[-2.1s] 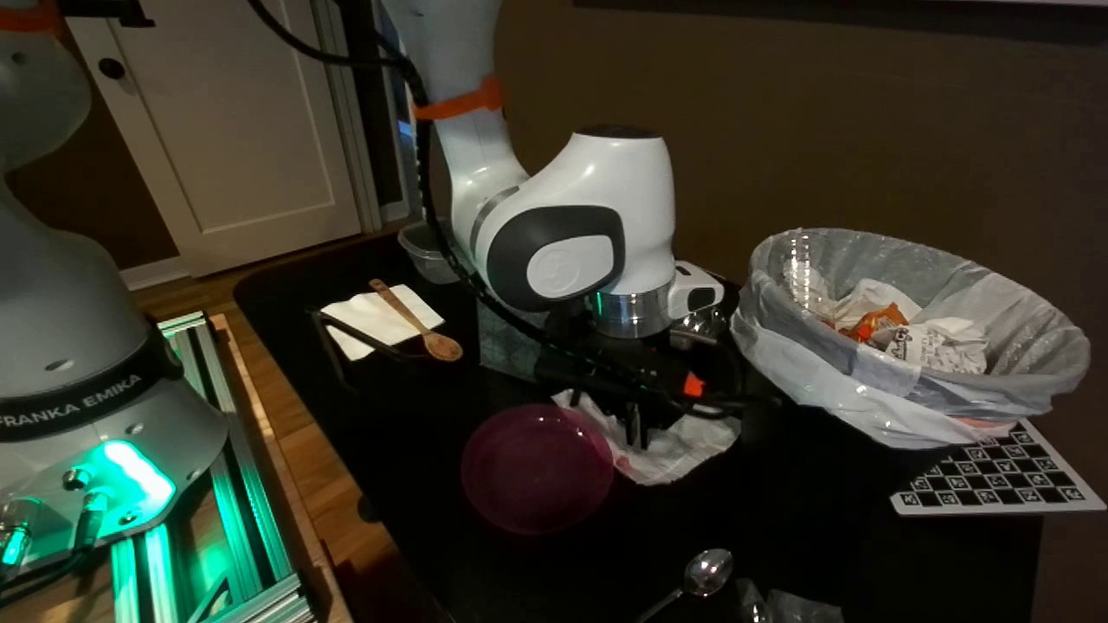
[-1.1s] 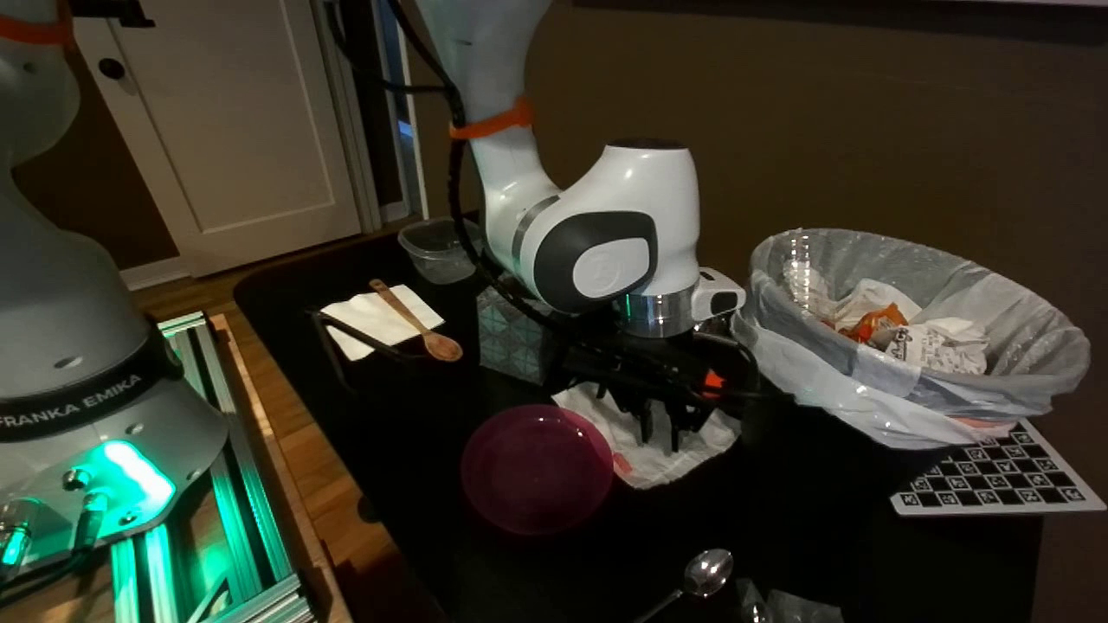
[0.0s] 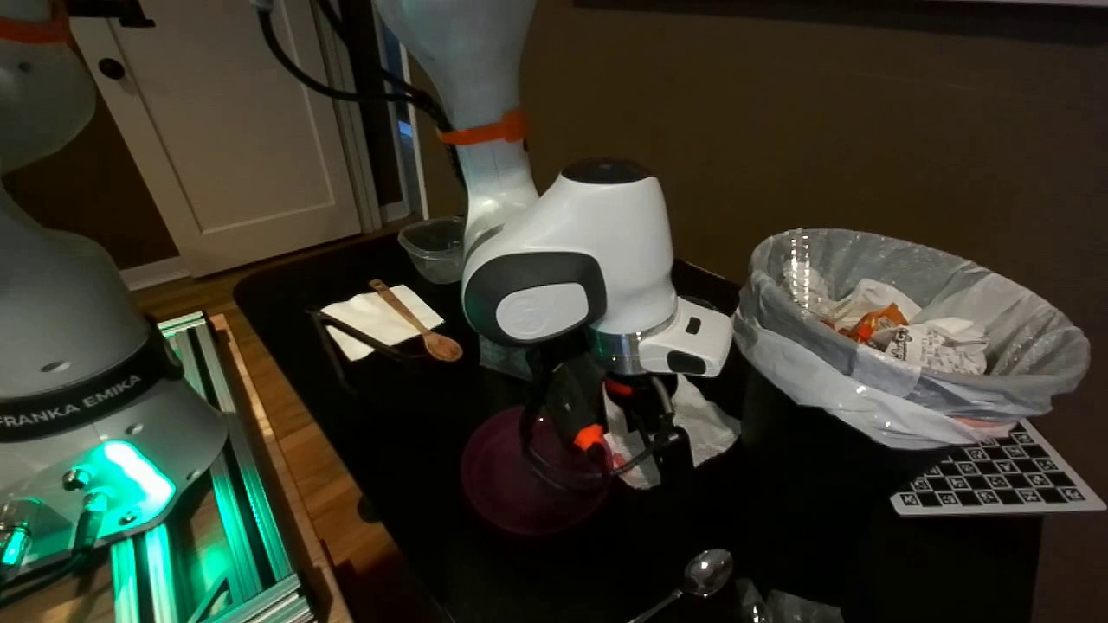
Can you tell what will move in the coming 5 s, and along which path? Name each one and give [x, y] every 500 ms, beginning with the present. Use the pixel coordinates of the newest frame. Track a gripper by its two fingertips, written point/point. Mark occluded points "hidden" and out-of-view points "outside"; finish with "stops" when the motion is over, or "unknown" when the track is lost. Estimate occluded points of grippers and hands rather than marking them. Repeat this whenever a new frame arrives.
white crumpled paper wrapper with orange mark: [649, 431] [649, 431] [650, 431] [651, 431] [651, 431] [651, 421] [650, 406] [647, 390] [644, 380] stops
gripper: [671, 481]/[636, 429] [661, 498]/[638, 436] [657, 511]/[638, 448] [664, 508]/[648, 456] [658, 481]/[653, 467] [660, 457]/[660, 456] [665, 414]/[665, 414] [670, 379]/[669, 379] [659, 361]/[658, 361] [638, 355]/[638, 354] [628, 360]/[625, 356]

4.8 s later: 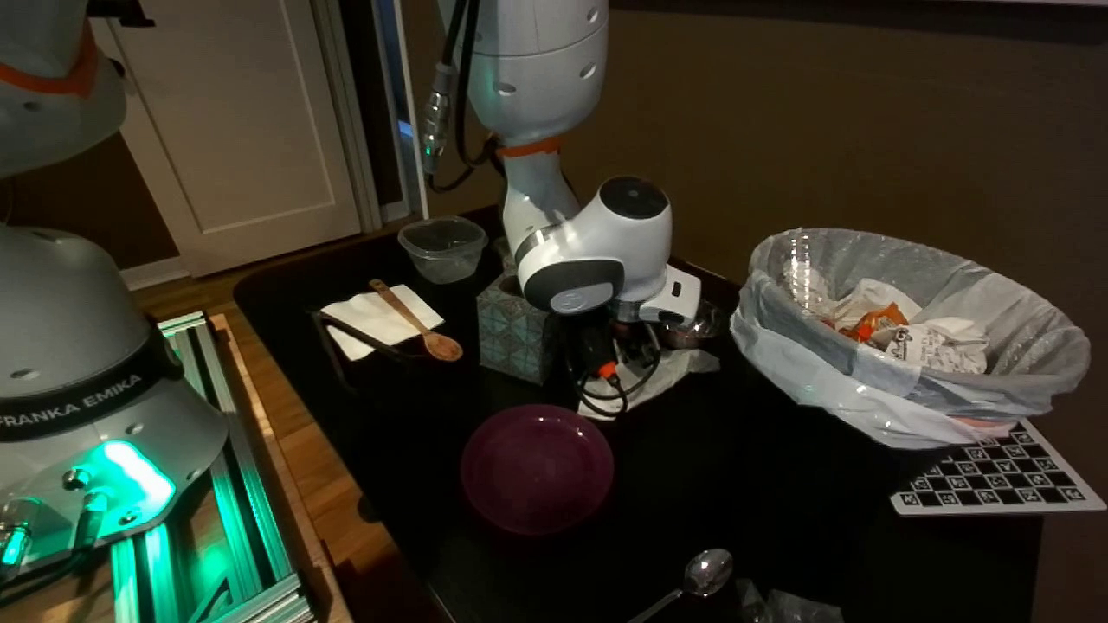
white crumpled paper wrapper with orange mark: [641, 370] [644, 374] [645, 376] [646, 377] [646, 377] [643, 381] [638, 381] [639, 371] [641, 362] [642, 359] [634, 326]
gripper: [628, 359]/[627, 358] [635, 362]/[620, 344] [651, 359]/[617, 325] [646, 378]/[612, 343] [647, 388]/[610, 354] [645, 398]/[613, 371] [640, 396]/[630, 389] [646, 382]/[646, 382] [655, 360]/[655, 360] [653, 360]/[653, 360] [651, 342]/[651, 342]

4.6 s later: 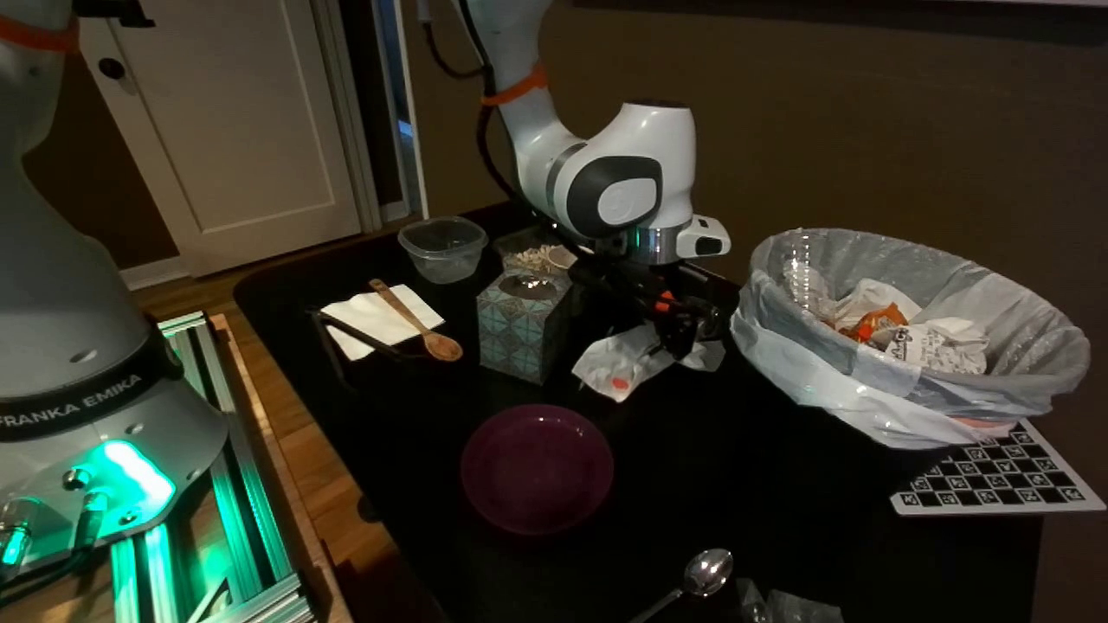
white crumpled paper wrapper with orange mark: [642, 358] [632, 319] [621, 279] [636, 235] [669, 188] [702, 142] [827, 110] [917, 149] [965, 219] [970, 300] [973, 337]
gripper: [654, 358]/[654, 358] [648, 336]/[648, 336] [630, 291]/[630, 291] [633, 233]/[633, 233] [654, 167]/[654, 167] [719, 136]/[719, 136] [838, 103]/[838, 103] [991, 138]/[991, 138] [979, 202]/[979, 202] [998, 222]/[945, 224] [1023, 183]/[903, 195]

